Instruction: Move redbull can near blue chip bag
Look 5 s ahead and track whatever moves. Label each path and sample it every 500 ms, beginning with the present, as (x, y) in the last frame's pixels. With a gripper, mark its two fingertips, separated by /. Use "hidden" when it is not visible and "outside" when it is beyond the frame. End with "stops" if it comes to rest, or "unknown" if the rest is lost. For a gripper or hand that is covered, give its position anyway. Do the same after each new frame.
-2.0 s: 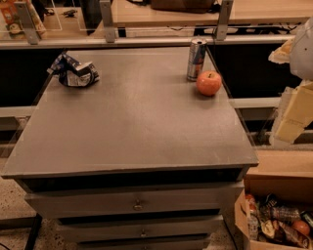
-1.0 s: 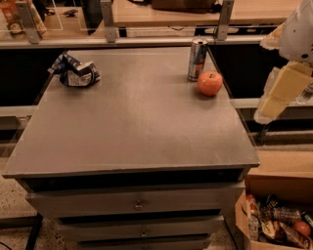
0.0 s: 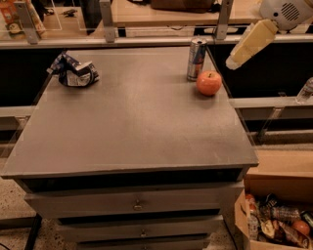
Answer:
robot gripper with yellow fingers: (230, 64)/(234, 53) (229, 63)/(232, 52) (226, 59)/(230, 48) (217, 51)/(221, 41) (210, 45)/(215, 36) (210, 47)/(214, 37) (206, 51)/(209, 42) (201, 57)/(204, 46) (197, 58)/(201, 47) (194, 58)/(197, 47) (191, 57)/(194, 47)

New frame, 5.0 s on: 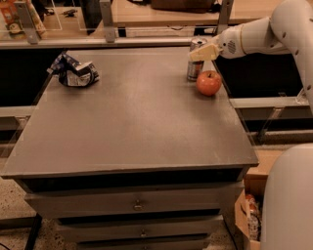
Red Bull can: (196, 60) (195, 60) (195, 60) (191, 58) (183, 54) (167, 52) (146, 59) (132, 65) (123, 68) (117, 71) (113, 72)
robot gripper with yellow fingers: (191, 57)/(194, 47) (191, 57)/(193, 49) (190, 57)/(192, 49) (185, 56)/(187, 48) (177, 52)/(179, 45) (161, 51)/(163, 43) (140, 58)/(142, 49) (126, 65)/(127, 56) (118, 69)/(119, 59) (112, 72)/(112, 62) (108, 74)/(108, 63)

